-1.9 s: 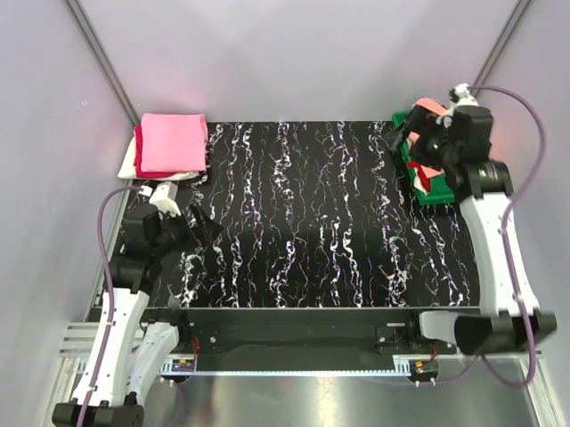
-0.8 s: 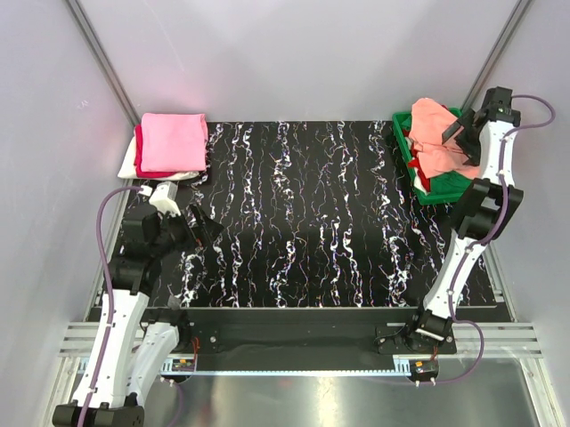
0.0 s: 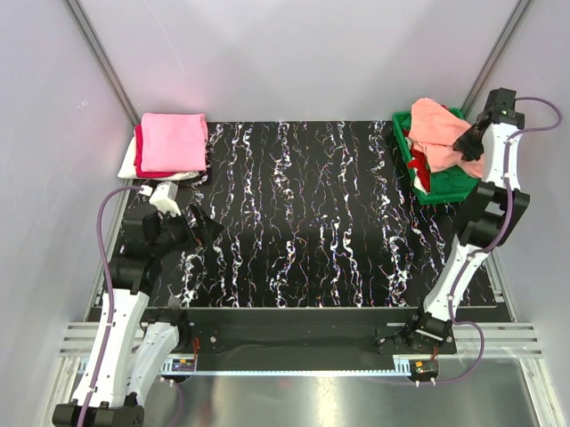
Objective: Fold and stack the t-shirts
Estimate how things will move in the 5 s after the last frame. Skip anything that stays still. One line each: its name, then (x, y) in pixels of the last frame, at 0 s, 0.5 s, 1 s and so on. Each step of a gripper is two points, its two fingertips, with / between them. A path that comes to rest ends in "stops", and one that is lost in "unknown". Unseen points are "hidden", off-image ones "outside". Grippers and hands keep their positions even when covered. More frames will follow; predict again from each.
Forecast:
salmon-pink t-shirt: (443, 141) (429, 127) (340, 161) (332, 236) (332, 238) (332, 238) (332, 238) (332, 237) (320, 239) (320, 239) (320, 233)
robot's left gripper: (196, 231)/(223, 226) (196, 231)/(222, 226) (194, 231)/(221, 226) (198, 233)/(225, 227) (275, 265)/(301, 269) (331, 273)/(359, 282) (336, 278)/(338, 278) (258, 229)/(258, 229) (219, 231)/(219, 231) (218, 231)/(219, 231) (216, 225)/(216, 225)
robot's right gripper: (455, 154)/(459, 157) (408, 106)/(408, 106) (411, 117)/(423, 127) (397, 198)/(420, 219) (368, 240)/(394, 257) (384, 216)/(411, 234) (389, 219)/(417, 236) (385, 218)/(409, 232) (383, 212)/(401, 219) (384, 224)/(395, 228) (391, 212)/(391, 212)

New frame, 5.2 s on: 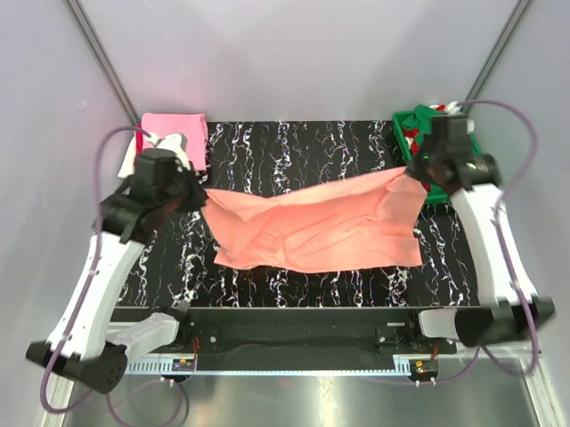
salmon-pink t-shirt: (321, 226) (287, 231) (304, 229) (320, 226) (321, 226) (315, 224) (302, 217) (298, 212) stops
robot's left gripper: (205, 195)/(205, 195) (115, 203)/(115, 203) (173, 93)/(181, 92) (188, 174)/(220, 168) (235, 211)/(263, 206) (249, 200)/(273, 196) (227, 186)/(250, 181) (218, 183)/(243, 177) (215, 216)/(245, 215) (216, 315)/(243, 311) (231, 313)/(252, 307)
robot's right gripper: (409, 171)/(409, 171) (467, 199)/(467, 199) (394, 121)/(414, 136) (395, 160)/(422, 178) (364, 195)/(389, 208) (339, 192)/(361, 205) (313, 177)/(333, 191) (311, 173)/(331, 186) (335, 181)/(360, 193) (350, 231)/(374, 246) (355, 231)/(380, 246)

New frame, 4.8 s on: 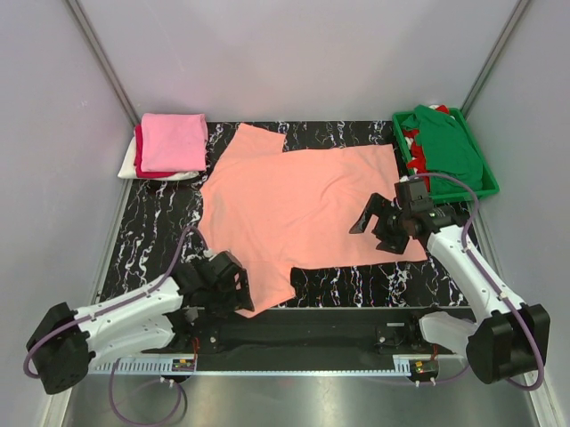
salmon-pink t-shirt: (298, 212) (297, 213) (301, 209) (302, 209) (302, 210) (300, 211) (302, 200) (299, 195) stops
robot's left gripper: (227, 314)/(252, 308) (240, 310)/(242, 310) (229, 267)/(230, 266) (228, 267)/(229, 267) (227, 269)/(228, 269) (225, 268)/(226, 267) (232, 223)/(233, 223) (229, 195)/(230, 194) (228, 192)/(229, 192) (226, 191)/(231, 191) (196, 205)/(224, 198)
robot's right gripper: (352, 231)/(376, 246) (372, 228)/(398, 244) (397, 247)/(413, 272) (404, 250)/(412, 266) (408, 260)/(408, 260) (405, 258)/(405, 258) (394, 224)/(394, 224) (393, 207)/(393, 207) (393, 207)/(393, 207) (389, 202)/(395, 212) (398, 178)/(413, 198)

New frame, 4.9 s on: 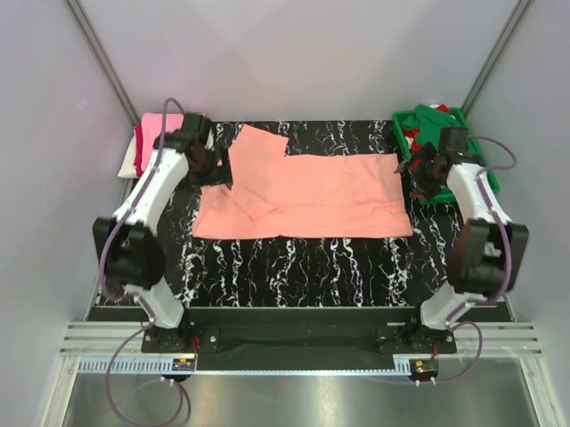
salmon-pink t-shirt: (298, 193) (298, 193) (298, 193) (299, 195) (301, 200) (302, 210) (302, 217) stops
robot's left gripper: (201, 194)/(229, 188) (191, 248)/(215, 232) (195, 248)/(216, 231) (202, 235)/(203, 234) (197, 231)/(197, 231) (195, 262)/(212, 245) (207, 250)/(217, 240) (210, 261)/(219, 253) (210, 265)/(218, 257) stops
robot's right gripper: (396, 173)/(411, 193) (402, 229)/(415, 248) (402, 231)/(406, 239) (403, 233)/(403, 233) (418, 237)/(418, 237) (414, 234)/(429, 259) (306, 209)/(325, 213) (249, 242)/(261, 237) (250, 249)/(260, 243) (258, 243)/(259, 243) (258, 230)/(258, 230)

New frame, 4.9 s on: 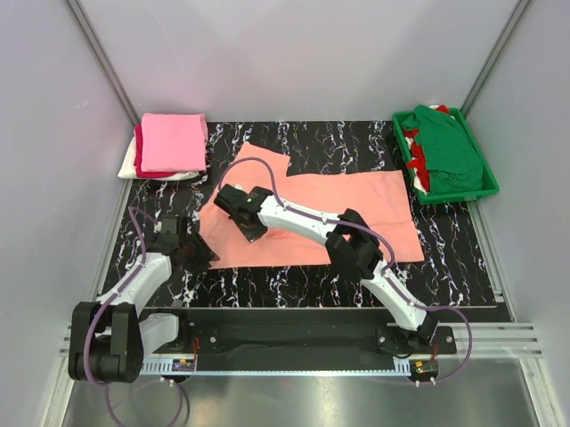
salmon-pink t-shirt: (302, 217) (302, 217) (302, 217) (302, 217) (301, 229) (299, 244) stops
robot's left gripper: (209, 265)/(217, 257) (209, 265)/(217, 258) (205, 264)/(217, 254) (211, 238)/(226, 227) (215, 250)/(229, 238) (213, 272)/(231, 259) (215, 166)/(236, 159) (228, 165)/(244, 160) (240, 166)/(245, 164) (240, 170)/(240, 170) (232, 157)/(232, 157)
robot's right gripper: (259, 236)/(259, 236) (277, 209)/(277, 209) (293, 197)/(312, 193) (342, 228)/(363, 231) (345, 245)/(364, 251) (343, 275)/(367, 283) (345, 236)/(374, 244) (343, 241)/(372, 248) (349, 245)/(378, 252) (365, 223)/(393, 235) (386, 193)/(405, 203)

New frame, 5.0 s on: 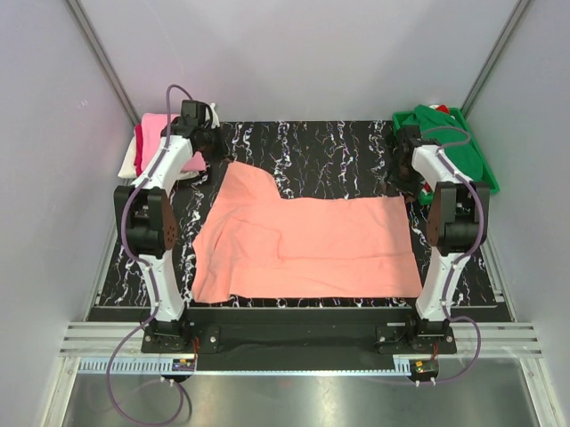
salmon-pink t-shirt: (299, 244) (299, 244) (298, 241) (295, 236) (295, 236) (301, 245) (304, 250) (304, 251) (304, 248) (293, 240) (283, 238)
robot's left gripper: (231, 159)/(231, 159) (221, 163)/(221, 163) (218, 162)/(218, 162) (215, 147)/(215, 147) (217, 168)/(217, 168) (209, 214)/(209, 214) (206, 238)/(207, 238) (200, 252)/(214, 246) (220, 250)/(229, 245) (238, 201)/(245, 198) (275, 167)/(295, 163)
robot's right gripper: (387, 192)/(406, 201) (395, 194)/(401, 197) (398, 196)/(398, 196) (396, 177)/(396, 177) (400, 186)/(400, 186) (415, 213)/(415, 213) (415, 222)/(415, 222) (405, 214)/(425, 230) (368, 220)/(384, 230) (345, 242)/(360, 252) (288, 247)/(310, 254)

